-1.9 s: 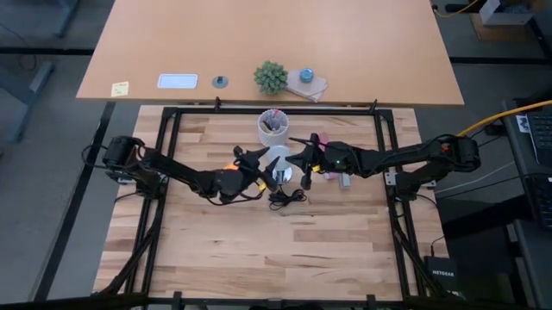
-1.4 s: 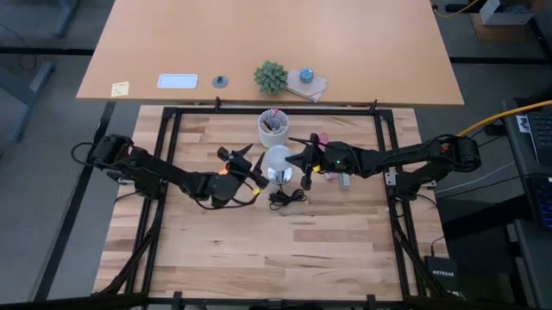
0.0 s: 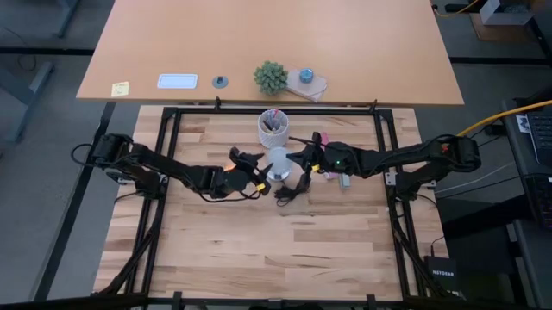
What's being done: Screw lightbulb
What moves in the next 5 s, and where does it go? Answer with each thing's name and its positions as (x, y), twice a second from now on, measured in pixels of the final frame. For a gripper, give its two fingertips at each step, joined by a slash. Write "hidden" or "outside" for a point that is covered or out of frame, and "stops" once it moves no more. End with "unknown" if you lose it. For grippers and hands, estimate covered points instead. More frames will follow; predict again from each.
robot's left gripper: (264, 155)/(272, 163) (266, 158)/(274, 166) (270, 157)/(277, 167) (264, 157)/(271, 168) (252, 168)/(258, 179) (253, 163)/(260, 173) (263, 159)/(267, 169) (269, 159)/(272, 170) (272, 160)/(274, 171) (274, 155)/(277, 166) (272, 153)/(275, 164)

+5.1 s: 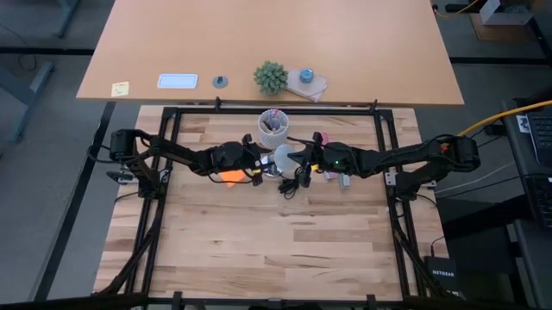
white light bulb: (284, 158) (284, 158) (284, 158) (284, 158) (284, 159) (285, 157) (289, 148) (279, 142) (263, 145) (248, 153) (248, 154)
robot's left gripper: (272, 153)/(275, 163) (273, 155)/(276, 165) (273, 155)/(276, 165) (272, 153)/(276, 167) (277, 151)/(281, 166) (282, 151)/(285, 163) (282, 150)/(285, 158) (279, 139)/(283, 148) (248, 151)/(253, 158) (244, 157)/(250, 162) (242, 157)/(250, 166)
robot's right gripper: (288, 155)/(288, 154) (288, 155)/(288, 155) (288, 155)/(288, 155) (288, 155)/(288, 155) (288, 155)/(288, 155) (288, 155)/(288, 155) (288, 153)/(288, 153) (302, 148)/(302, 148) stops

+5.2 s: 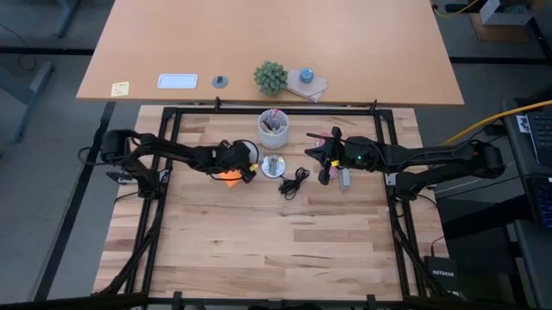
robot's left gripper: (243, 155)/(252, 164) (242, 144)/(251, 153) (239, 154)/(242, 160) (238, 169)/(239, 169) (229, 163)/(229, 163) (228, 162)/(228, 162) (221, 160)/(221, 160) (214, 163)/(214, 163) (212, 169)/(212, 170) stops
robot's right gripper: (305, 151)/(305, 151) (305, 151)/(305, 151) (305, 151)/(305, 151) (305, 151)/(305, 151) (305, 151)/(305, 151) (305, 151)/(305, 151) (311, 155)/(311, 155) (329, 169)/(329, 169) (334, 172)/(334, 172) (336, 166)/(336, 166) (340, 162)/(340, 162)

